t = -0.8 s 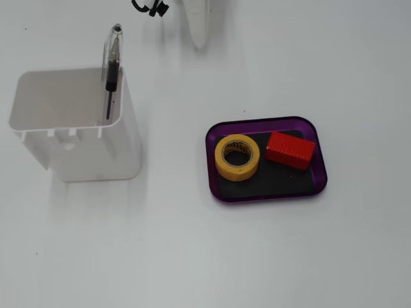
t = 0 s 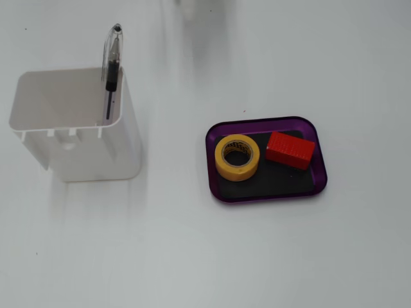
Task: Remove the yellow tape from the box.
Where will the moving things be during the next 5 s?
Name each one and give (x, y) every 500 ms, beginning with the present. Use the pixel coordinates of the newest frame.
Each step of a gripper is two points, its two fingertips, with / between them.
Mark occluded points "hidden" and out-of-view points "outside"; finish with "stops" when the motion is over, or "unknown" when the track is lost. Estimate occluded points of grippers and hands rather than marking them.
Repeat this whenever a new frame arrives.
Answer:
yellow tape roll: (237, 158) (237, 158) (237, 158) (237, 156) (236, 151) (235, 112) (228, 63) (223, 81) (223, 89) stops
white robot gripper: (188, 17)/(189, 16) (208, 63)/(208, 57) (228, 109)/(226, 97) (239, 138)/(236, 125) (236, 143)/(235, 131) (234, 110)/(234, 100) (226, 62)/(226, 53) (223, 80)/(222, 69) outside (183, 51)/(184, 49) (185, 52)/(187, 49)

